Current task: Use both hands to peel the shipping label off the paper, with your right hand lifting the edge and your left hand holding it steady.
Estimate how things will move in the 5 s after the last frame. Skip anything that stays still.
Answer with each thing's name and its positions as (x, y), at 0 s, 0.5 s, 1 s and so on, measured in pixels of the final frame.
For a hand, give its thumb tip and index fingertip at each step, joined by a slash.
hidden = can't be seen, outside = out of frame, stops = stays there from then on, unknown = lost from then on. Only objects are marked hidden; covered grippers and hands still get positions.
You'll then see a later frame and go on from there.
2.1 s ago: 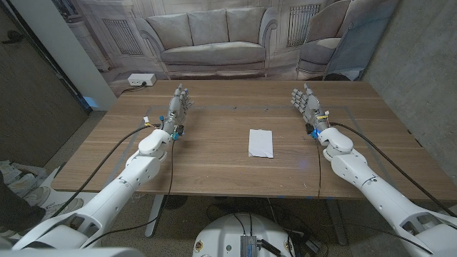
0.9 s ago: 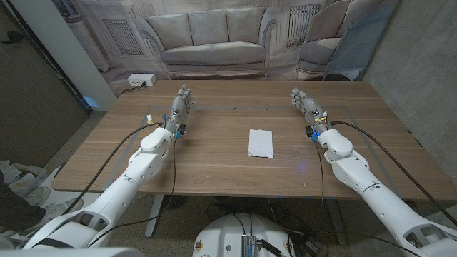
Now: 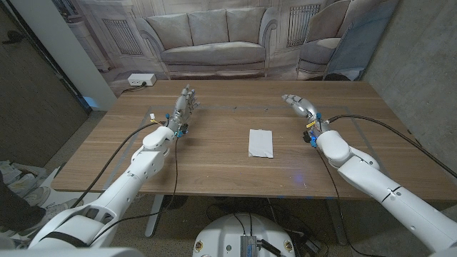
left robot hand: (189, 85)/(193, 90) (190, 85)/(196, 90) (192, 85)/(197, 89) (193, 84)/(199, 89) (196, 84)/(201, 88) (198, 83)/(204, 88) (199, 83)/(205, 88) stops
right robot hand: (286, 99)/(282, 96) (279, 103)/(278, 100) (273, 108)/(277, 104) (269, 114)/(276, 108) (269, 120)/(276, 113) (267, 125)/(275, 118) (266, 131)/(274, 122) (265, 136)/(273, 126) (265, 141)/(273, 131) (263, 145)/(272, 135) (263, 150)/(272, 140)

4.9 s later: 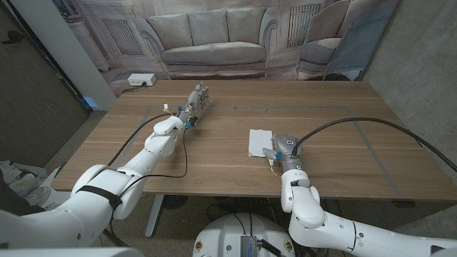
white paper with shipping label: (261, 143) (261, 143) (261, 143) (262, 142) (270, 140) (273, 140) (276, 134) (276, 126) (274, 122) (272, 119) (272, 115)
left robot hand: (202, 81)/(208, 87) (203, 82)/(209, 87) (203, 82)/(209, 88) (202, 81)/(208, 87) (202, 82)/(208, 88) (203, 82)/(208, 87) (204, 83)/(209, 88) (207, 85)/(211, 87) (216, 86)/(220, 83) (230, 86)/(235, 82) (238, 90)/(244, 85)
right robot hand: (263, 149)/(272, 139) (264, 153)/(272, 142) (264, 156)/(272, 145) (264, 155)/(271, 146) (263, 152)/(271, 144) (263, 151)/(272, 143) (265, 143)/(273, 136) (266, 137)/(274, 128) (265, 133)/(273, 123) (263, 130)/(271, 120) (262, 127)/(270, 117)

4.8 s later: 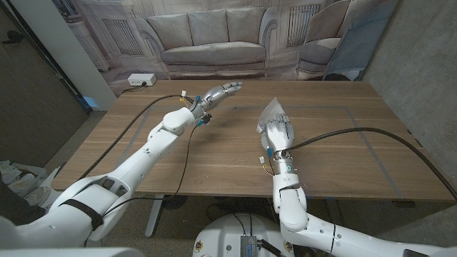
white paper with shipping label: (271, 117) (273, 112) (274, 108) (276, 103) (278, 99) (281, 99) (278, 96) (275, 94) (274, 93) (272, 91) (271, 90)
left robot hand: (236, 88)/(242, 83) (241, 94)/(246, 88) (244, 100)/(249, 94) (247, 107)/(251, 98) (249, 111)/(251, 101) (249, 109)/(250, 101) (251, 107)/(251, 99) (253, 107)/(252, 99) stops
right robot hand: (262, 128)/(270, 119) (263, 124)/(270, 114) (263, 119)/(271, 110) (265, 114)/(273, 106) (267, 109)/(274, 102) (269, 109)/(277, 101) (265, 107)/(273, 100) (262, 106)/(269, 99) (261, 105)/(268, 98) (259, 104)/(266, 96) (258, 103)/(265, 96)

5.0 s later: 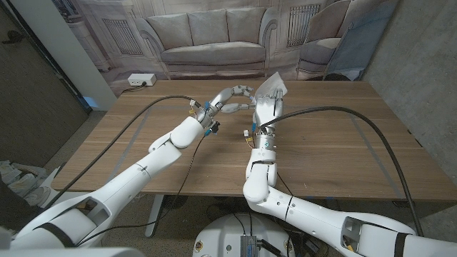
white paper with shipping label: (271, 90) (270, 90) (269, 89) (269, 89) (269, 89) (269, 89) (269, 89) (263, 91) (256, 95) (255, 100) (255, 103)
left robot hand: (255, 106)/(253, 100) (254, 105)/(252, 99) (253, 103)/(251, 99) (253, 102)/(251, 98) (253, 100)/(252, 97) stops

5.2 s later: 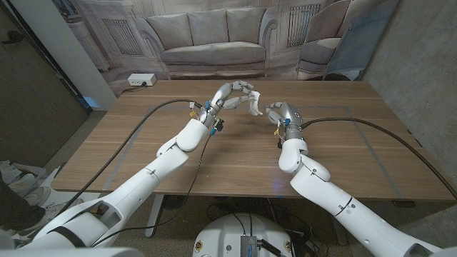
white paper with shipping label: (255, 103) (255, 103) (255, 103) (255, 103) (255, 104) (255, 104) (255, 104) (257, 104) (260, 105) (262, 105) (264, 106)
left robot hand: (253, 97)/(252, 95) (253, 97)/(252, 95) (253, 97)/(252, 95) (253, 97)/(253, 95) (253, 97)/(253, 95) (254, 97)/(253, 95) (255, 98)/(254, 96) (256, 98)/(255, 96) (258, 98)/(257, 96) (260, 98)/(259, 96) (262, 99)/(261, 96)
right robot hand: (266, 108)/(269, 106) (273, 104)/(272, 107) (278, 99)/(273, 106) (278, 94)/(273, 101) (277, 89)/(273, 98) (273, 90)/(272, 100) (271, 92)/(273, 100) (270, 90)/(273, 99) stops

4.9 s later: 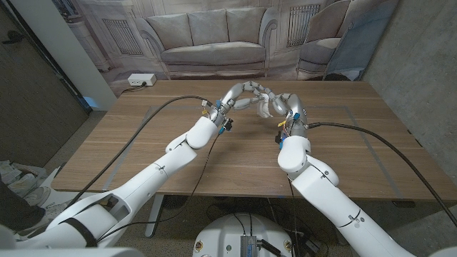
white paper with shipping label: (264, 106) (266, 106) (268, 107) (269, 108) (270, 110) (271, 107) (270, 102) (267, 96) (266, 92) (265, 90) (265, 87)
right robot hand: (266, 89)/(271, 98) (268, 92)/(271, 98) (268, 96)/(270, 97) (268, 96)/(270, 97) (268, 96)/(271, 97) (269, 95)/(272, 96) (271, 95)/(274, 95) (275, 94)/(276, 94) (277, 91)/(279, 91) (279, 89)/(282, 89) (281, 86)/(284, 87)

